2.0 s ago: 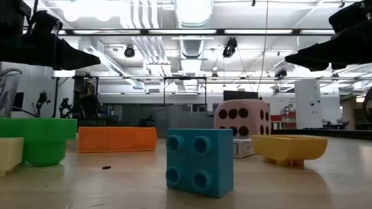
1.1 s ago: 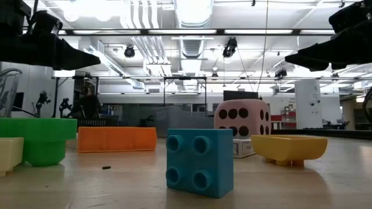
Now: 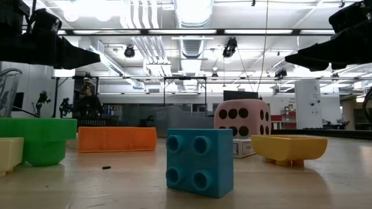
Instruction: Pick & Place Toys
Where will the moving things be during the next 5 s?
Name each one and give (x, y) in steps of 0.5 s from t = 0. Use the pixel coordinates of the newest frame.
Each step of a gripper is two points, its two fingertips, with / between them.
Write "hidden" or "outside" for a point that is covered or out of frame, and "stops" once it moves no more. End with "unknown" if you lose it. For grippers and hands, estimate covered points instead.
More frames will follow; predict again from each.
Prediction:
long orange block: (117, 139) (117, 139) (117, 139) (117, 139) (117, 139) (117, 139) (117, 139) (117, 139) (117, 139) (116, 139) (125, 132)
robot's left gripper: (101, 60)/(100, 59) (101, 63)/(100, 58) (101, 63)/(99, 55) (101, 63)/(97, 57) (102, 60)/(99, 57) (111, 56)/(113, 51) (122, 62)/(112, 45) (143, 63)/(132, 46) (143, 111)/(135, 106) (130, 136)/(121, 142) (133, 135)/(130, 139)
robot's right gripper: (297, 54)/(286, 60) (297, 54)/(286, 60) (291, 42)/(284, 52) (288, 33)/(284, 45) (274, 45)/(274, 55) (231, 49)/(234, 55) (230, 44)/(228, 50) (251, 49)/(243, 55) (255, 55)/(247, 62) stops

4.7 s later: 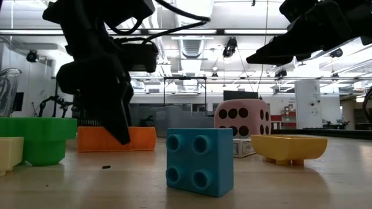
long orange block: (116, 139) (131, 128) (144, 103) (122, 29) (3, 1) (2, 5) hidden hidden hidden hidden hidden
clear plastic container: (3, 110) (3, 110) (3, 110) (3, 110) (3, 110) (3, 110) (4, 111) (7, 111) (12, 113) stops
robot's left gripper: (132, 135)/(126, 142) (136, 134)/(134, 137) (159, 103)/(158, 104) (134, 30)/(121, 15) outside outside outside outside (37, 24)/outside (84, 7)/outside (90, 19)/(76, 7)
robot's right gripper: (255, 54)/(247, 61) (255, 55)/(247, 62) (256, 55)/(247, 62) (255, 54)/(247, 61) (246, 55)/(239, 62) (233, 50)/(228, 57) (233, 50)/(227, 57) (233, 50)/(228, 58) (227, 31)/(223, 41) (215, 63)/(211, 64) (235, 100)/(228, 95)

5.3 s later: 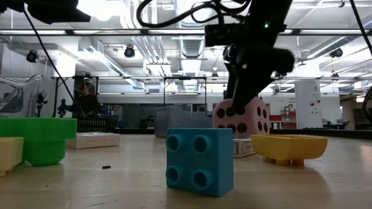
pink die: (241, 120) (243, 121) (235, 111) (210, 116) (198, 122) stops
orange die: hidden hidden (252, 123) (252, 123) (252, 123) (252, 123) (252, 123) (252, 123) (253, 123) (254, 123) (255, 110)
robot's left gripper: (91, 17)/(78, 4) (91, 16)/(79, 2) (91, 16)/(79, 2) (91, 16)/(79, 2) (91, 17)/(79, 3) (91, 18)/(79, 3) (90, 22)/(78, 9) (90, 22)/(78, 9) (90, 25)/(78, 13) stops
robot's right gripper: (233, 117)/(229, 107) (238, 118)/(237, 115) (239, 103)/(239, 103) (220, 42)/(220, 42) (220, 59)/(220, 60) (248, 81)/(248, 80) (257, 86)/(256, 82) (259, 104)/(256, 95) (256, 124)/(252, 114) (258, 126)/(255, 120) (261, 108)/(260, 106)

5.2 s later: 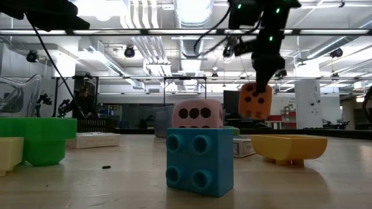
pink die: (198, 122) (198, 122) (198, 122) (198, 122) (197, 121) (197, 121) (196, 120) (197, 120) (199, 120) (201, 95) (188, 75)
orange die: (255, 101) (219, 67) (203, 90) (187, 107) (179, 113) stops
robot's right gripper: (257, 89)/(257, 88) (224, 60)/(225, 59) (207, 90)/(208, 89) (199, 83)/(203, 80) (205, 78)/(205, 76) (199, 65)/(200, 69) (194, 106)/(196, 104) (198, 131)/(197, 124) (201, 122)/(201, 120) (204, 74)/(204, 74) (191, 48)/(191, 48)

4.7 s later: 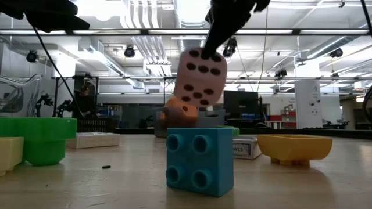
pink die: (201, 77) (180, 74) (200, 73) (203, 89) (203, 113) (203, 120) stops
orange die: (180, 113) (180, 113) (180, 113) (181, 114) (181, 115) (182, 118) stops
robot's left gripper: (90, 25)/(78, 12) (90, 25)/(78, 12) (90, 25)/(78, 12) (90, 25)/(78, 12) (90, 26)/(78, 12) (90, 26)/(78, 12) (89, 30)/(76, 16) (89, 34)/(72, 18) outside (78, 11)/outside (73, 10)/outside
robot's right gripper: (202, 56)/(202, 56) (195, 55)/(195, 55) (208, 56)/(209, 56) (211, 88)/(212, 88) (203, 93)/(204, 93) (195, 79)/(198, 79) (167, 32)/(169, 42) (157, 18)/(159, 31) outside outside outside/(204, 13)

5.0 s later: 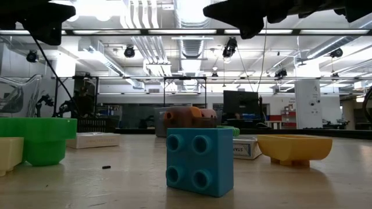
large green block: (34, 140) (34, 140) (34, 140) (34, 140) (34, 140) (34, 140) (34, 140) (37, 139) (43, 137) (73, 129) (125, 67)
robot's left gripper: (73, 10)/outside (73, 15)/(54, 1) (76, 17)/(57, 3) (90, 0)/outside (99, 54)/(26, 27) (97, 94)/(38, 84) (91, 122)/(36, 123) (87, 128)/(48, 131) (79, 128)/(60, 130) (100, 117)/(90, 119) (143, 55)/(134, 50)
robot's right gripper: outside/(204, 13) outside/(203, 16) (209, 6)/(203, 23) (216, 27)/(208, 41) (231, 32)/(218, 46) (240, 31)/(224, 45) stops

